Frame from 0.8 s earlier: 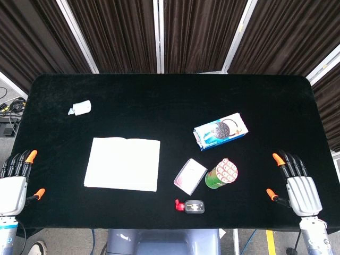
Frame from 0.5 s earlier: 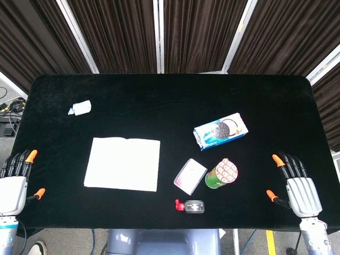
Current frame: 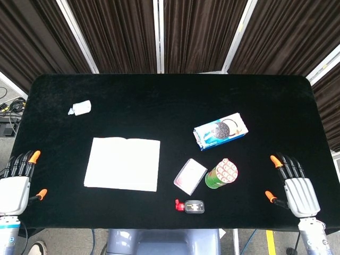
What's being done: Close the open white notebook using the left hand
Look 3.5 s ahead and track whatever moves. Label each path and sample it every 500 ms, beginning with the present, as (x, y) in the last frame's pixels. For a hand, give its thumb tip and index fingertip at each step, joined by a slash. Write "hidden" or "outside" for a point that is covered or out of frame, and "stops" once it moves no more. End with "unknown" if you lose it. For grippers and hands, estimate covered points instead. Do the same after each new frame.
white notebook: (123, 164) (123, 164) (123, 164) (123, 164) (124, 164) (125, 161) (128, 160) (142, 163)
left robot hand: (46, 190)/(39, 151) (70, 194)/(72, 157) (85, 190)/(91, 158) (93, 188)/(102, 159) (95, 187)/(104, 159) (97, 183)/(107, 157) (103, 182)/(113, 156) (122, 174)/(132, 151)

